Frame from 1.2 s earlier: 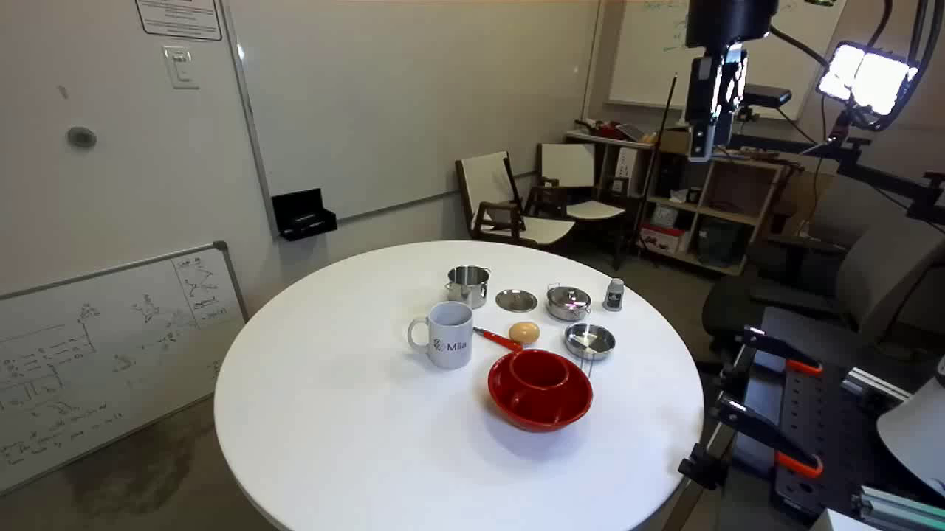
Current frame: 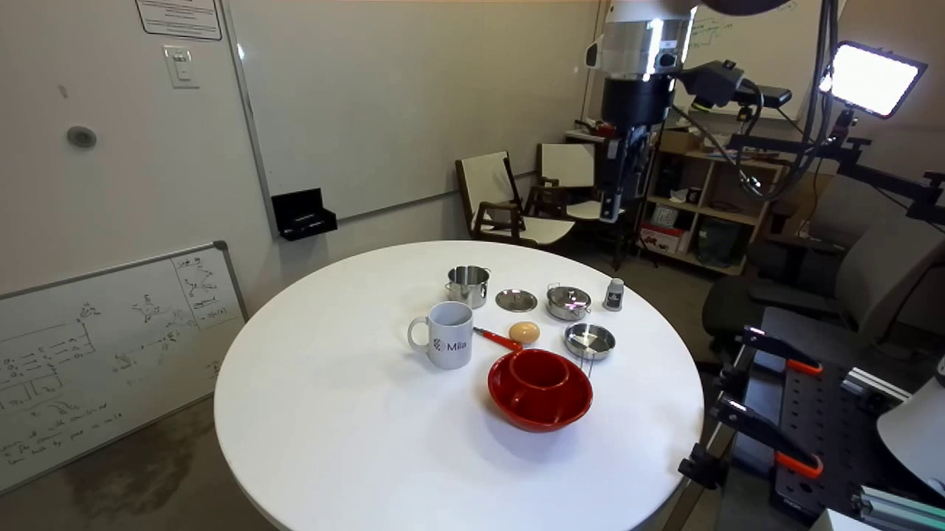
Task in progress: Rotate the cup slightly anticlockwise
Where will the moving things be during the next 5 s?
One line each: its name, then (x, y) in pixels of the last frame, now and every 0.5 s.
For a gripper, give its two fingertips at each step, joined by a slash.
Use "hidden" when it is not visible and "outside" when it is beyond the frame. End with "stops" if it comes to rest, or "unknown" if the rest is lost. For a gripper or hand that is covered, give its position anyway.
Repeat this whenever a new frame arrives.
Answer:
gripper: (624, 197)/(605, 219) (597, 234)/(581, 258) (592, 237)/(576, 261) (581, 232)/(552, 251) (531, 250)/(499, 271) (497, 272)/(465, 293) (486, 287)/(452, 306) (478, 297)/(445, 313) (472, 313)/(456, 320) (463, 317)/(460, 319) (456, 312)/(453, 314)

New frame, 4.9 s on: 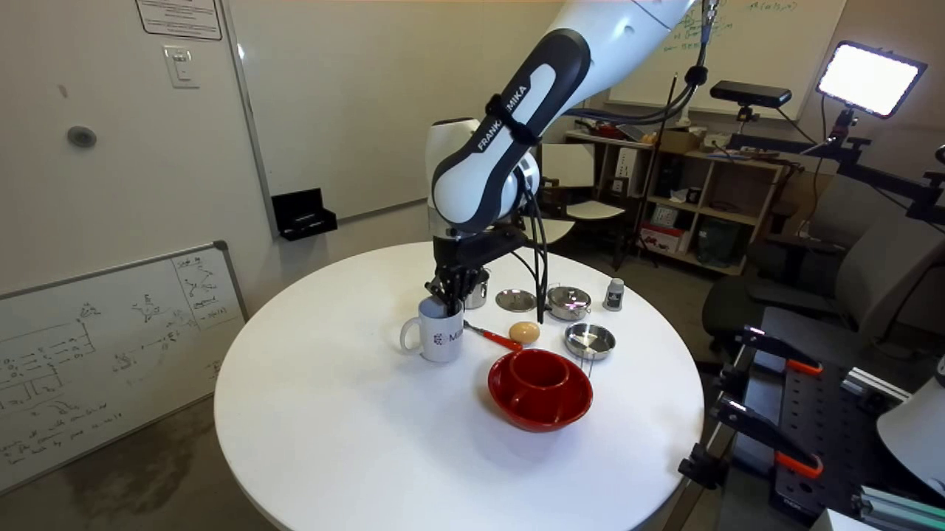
white mug with logo: (437, 329) (447, 318) (465, 324) (448, 324) (444, 323) (423, 323) (415, 323) (418, 328) (419, 335) (425, 341) (425, 341)
gripper: (458, 315)/(454, 316) (461, 303)/(459, 305) (467, 309)/(467, 312) (442, 308)/(444, 310) (435, 310)/(437, 311) (416, 307)/(417, 309) (415, 304)/(415, 306) (422, 308)/(422, 311) (423, 317)/(423, 319) (431, 320)/(430, 327) (433, 301)/(426, 322)

